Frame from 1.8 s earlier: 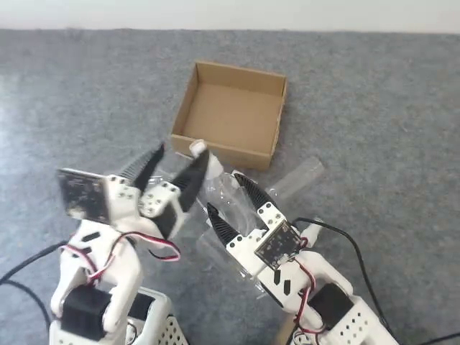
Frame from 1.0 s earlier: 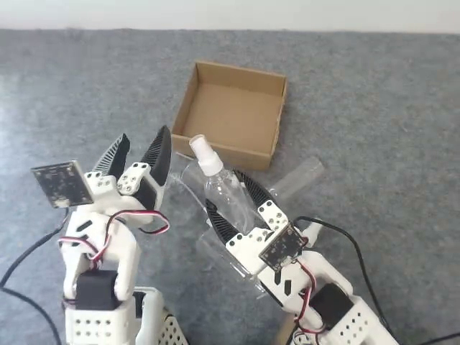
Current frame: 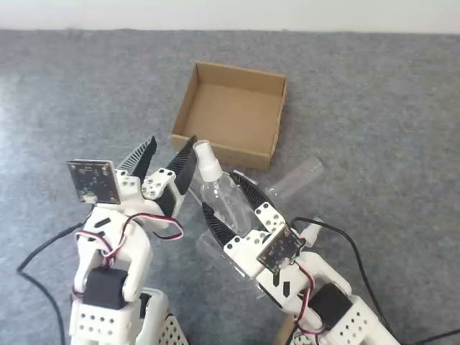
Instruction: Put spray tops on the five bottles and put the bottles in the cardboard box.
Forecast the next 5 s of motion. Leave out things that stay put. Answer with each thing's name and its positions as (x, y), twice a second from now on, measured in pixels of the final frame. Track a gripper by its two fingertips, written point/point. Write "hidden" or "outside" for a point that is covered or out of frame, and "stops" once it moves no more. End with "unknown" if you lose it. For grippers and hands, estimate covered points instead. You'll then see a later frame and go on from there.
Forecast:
clear bottle with white spray top: (222, 193) (227, 189) (226, 190) (218, 196) (227, 197) (229, 193) (229, 193) (238, 188) (244, 185) (254, 180) (265, 165)
left gripper: (154, 137)/(195, 135) (162, 142)/(204, 146) (150, 151)/(193, 153) (147, 149)/(190, 150) (170, 154)/(213, 162) (173, 155)/(214, 165) (149, 152)/(191, 156) (109, 154)/(150, 148) (107, 168)/(144, 160) stops
right gripper: (202, 203)/(231, 172) (208, 198)/(236, 169) (207, 198)/(235, 169) (200, 205)/(227, 173) (202, 206)/(233, 176) (206, 205)/(232, 172) (208, 205)/(235, 176) (218, 198)/(246, 172) (226, 195)/(256, 171) (236, 188)/(271, 168) (241, 171)/(280, 149)

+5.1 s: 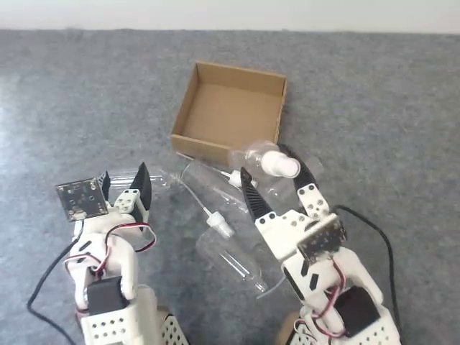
clear bottle with white spray top: (267, 162) (254, 131) (240, 109) (227, 90) (217, 80) (211, 78) (206, 72) stops
right gripper: (242, 167)/(281, 144) (229, 139)/(275, 120) (219, 119)/(261, 103) (209, 101)/(246, 87) (201, 90)/(234, 76) (193, 85)/(227, 70) (187, 77)/(221, 63) (186, 76)/(221, 61) (187, 72)/(221, 59) stops

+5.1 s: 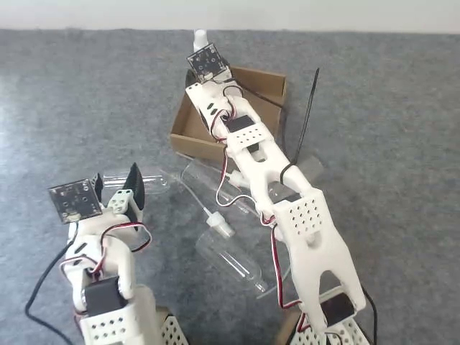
right gripper: (189, 70)/(224, 58) (197, 92)/(236, 74) (202, 104)/(240, 84) (205, 110)/(243, 91) (210, 111)/(247, 93) (221, 112)/(258, 98) (238, 119)/(275, 109) (247, 129)/(282, 121) (254, 143)/(283, 131) (264, 145)/(287, 133) (276, 142)/(296, 132)

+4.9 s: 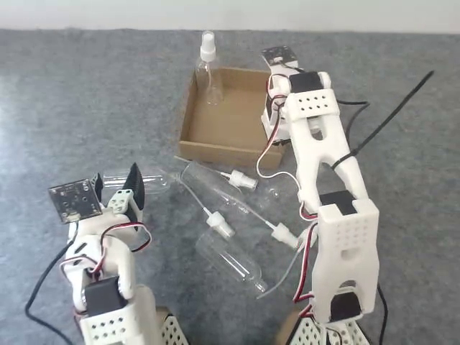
right gripper: (276, 142)/(295, 132) (275, 142)/(298, 130) (262, 139)/(295, 126) (267, 147)/(303, 132) (277, 169)/(308, 149) (280, 185)/(300, 158) (283, 201)/(292, 167) (282, 207)/(285, 170) (282, 206)/(282, 171) (288, 205)/(288, 171) (298, 203)/(299, 171)

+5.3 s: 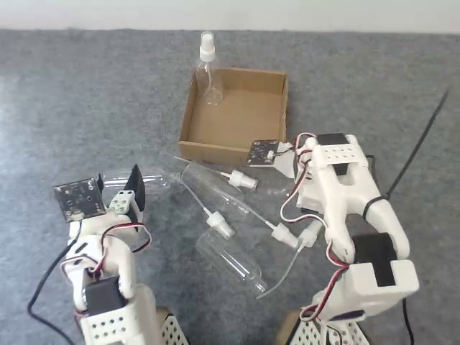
clear bottle without top: (298, 185) (333, 183) (354, 195) (359, 197) hidden hidden hidden hidden hidden (344, 197) hidden
right gripper: (304, 201)/(306, 170) (331, 198)/(341, 169) (348, 210)/(364, 183) (351, 211)/(369, 184) (336, 208)/(351, 181) (332, 210)/(347, 182) (332, 212)/(347, 185) (335, 215)/(350, 187) (336, 215)/(351, 188) (332, 213)/(346, 185) (311, 213)/(332, 187)

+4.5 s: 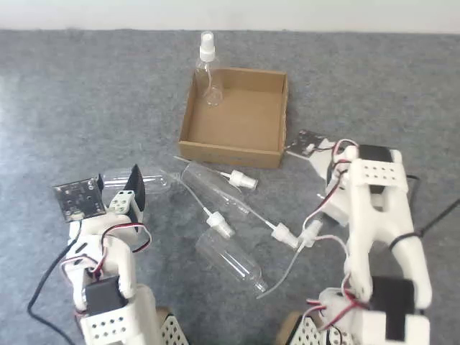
clear bottle without top: (344, 197) hidden hidden hidden hidden (303, 198) (305, 196) (310, 193) (314, 190) (319, 187) (322, 186)
left gripper: (99, 173)/(136, 164) (99, 173)/(136, 164) (99, 173)/(136, 164) (99, 173)/(136, 164) (100, 176)/(138, 167) (101, 178)/(139, 170) (101, 179)/(141, 173) (93, 177)/(134, 172) (90, 180)/(133, 180) (89, 183)/(133, 187) (89, 182)/(132, 188)
right gripper: (332, 213)/(346, 185) (311, 213)/(332, 187) (289, 212)/(317, 189) (268, 212)/(302, 191) (270, 207)/(305, 188) (280, 198)/(314, 183) (284, 194)/(316, 179) (289, 192)/(321, 178) (293, 187)/(326, 176) (297, 183)/(331, 173) (300, 181)/(334, 172)

